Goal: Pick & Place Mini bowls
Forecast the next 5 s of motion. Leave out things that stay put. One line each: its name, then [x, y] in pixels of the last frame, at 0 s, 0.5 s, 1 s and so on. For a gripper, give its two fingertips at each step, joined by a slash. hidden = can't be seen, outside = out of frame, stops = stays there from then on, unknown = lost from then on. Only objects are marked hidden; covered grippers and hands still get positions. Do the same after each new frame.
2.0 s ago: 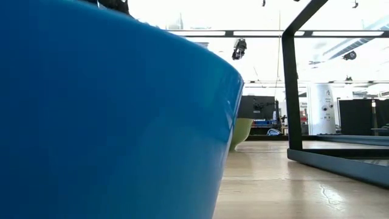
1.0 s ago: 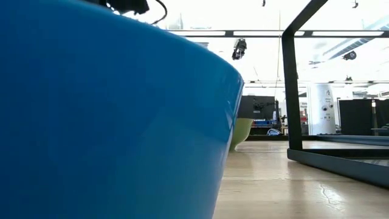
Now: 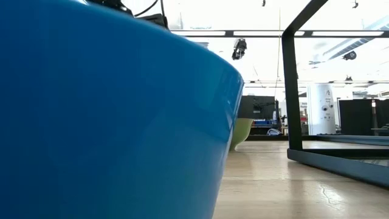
small blue bowl: hidden hidden hidden [192, 41] [207, 20] [218, 12] [224, 7] [231, 3] [250, 4] [269, 4] [294, 4]
robot's left gripper: [137, 128]/[142, 128] [138, 132]/[139, 132] [157, 86]/[157, 86] [175, 41]/[175, 41] [190, 16]/[190, 16] [202, 12]/[202, 12] outside outside outside outside outside
robot's right gripper: outside outside outside outside outside outside outside outside [245, 1]/[245, 1] [261, 11]/[261, 11] [293, 15]/[293, 15]

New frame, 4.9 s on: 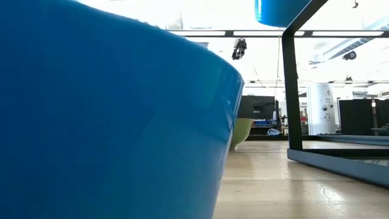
small blue bowl: [284, 5] [336, 6] [378, 35] [385, 71] hidden hidden hidden hidden hidden hidden hidden
robot's left gripper: outside outside outside outside outside outside outside outside outside outside [144, 35]/[144, 35]
robot's right gripper: [288, 14]/[288, 14] [330, 19]/[330, 19] outside outside outside outside outside outside outside outside [383, 20]/[383, 20]

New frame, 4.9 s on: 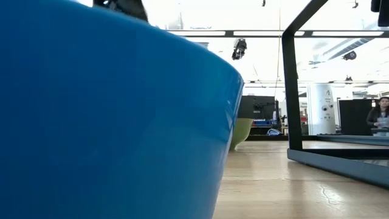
small bright green bowl: hidden hidden hidden hidden hidden hidden hidden hidden hidden [194, 36] [206, 27]
robot's left gripper: [151, 29]/[151, 29] [128, 45]/[128, 45] [97, 80]/[97, 80] [91, 102]/[94, 100] [75, 121]/[78, 120] [72, 135]/[75, 134] [76, 130]/[76, 130] [125, 76]/[125, 76] [162, 47]/[162, 47] [184, 46]/[184, 46] [196, 35]/[196, 35]
robot's right gripper: [386, 23]/[386, 23] outside outside outside outside outside outside outside outside outside outside

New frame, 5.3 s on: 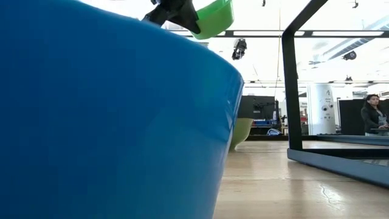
small bright green bowl: [211, 19] [211, 17] [211, 15] [211, 15] [211, 16] [211, 16] [213, 21] [216, 26] [220, 27] [238, 17] [257, 8]
robot's left gripper: [198, 31]/[198, 31] [199, 29]/[199, 29] [198, 22]/[198, 22] [198, 16]/[198, 16] [200, 14]/[199, 17] [201, 11]/[198, 17] [200, 9]/[199, 14] [201, 10]/[202, 14] [200, 12]/[201, 15] [198, 13]/[200, 16] [190, 14]/[193, 16]
robot's right gripper: outside outside/[234, 3] [225, 6]/[231, 11] [228, 14]/[229, 15] [228, 16]/[229, 16] [228, 16]/[229, 16] [230, 23]/[230, 24] [231, 29]/[231, 29] [234, 28]/[234, 28] [247, 21]/[247, 21] [267, 14]/[268, 14]

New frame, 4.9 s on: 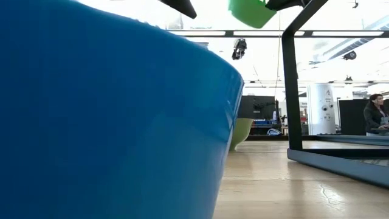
small bright green bowl: [252, 9] [299, 5] [346, 2] hidden hidden hidden hidden hidden hidden hidden hidden
robot's left gripper: [192, 14]/[194, 15] [184, 23]/[187, 24] [183, 25]/[186, 26] [184, 27]/[187, 29] stops
robot's right gripper: [263, 14]/[263, 14] [291, 16]/[291, 16] [359, 11]/[359, 11] outside outside outside outside outside outside outside outside

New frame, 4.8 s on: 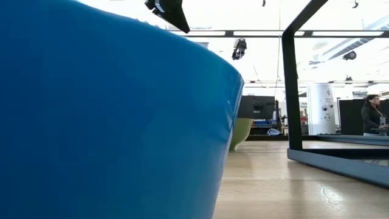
robot's left gripper: [185, 30]/[188, 31] [185, 30]/[188, 30] [182, 25]/[186, 25] [182, 26]/[186, 25] [182, 29]/[186, 27] [180, 30]/[185, 29] [171, 60]/[174, 60] [183, 92]/[187, 91] [188, 120]/[192, 119] [194, 130]/[198, 129] [198, 127]/[202, 126]
robot's right gripper: outside [385, 10]/[385, 10] [295, 43]/[295, 43] [257, 58]/[257, 58] [238, 77]/[238, 78] [233, 97]/[239, 100] [239, 75]/[245, 79] [250, 57]/[256, 62] [253, 56]/[259, 60] stops

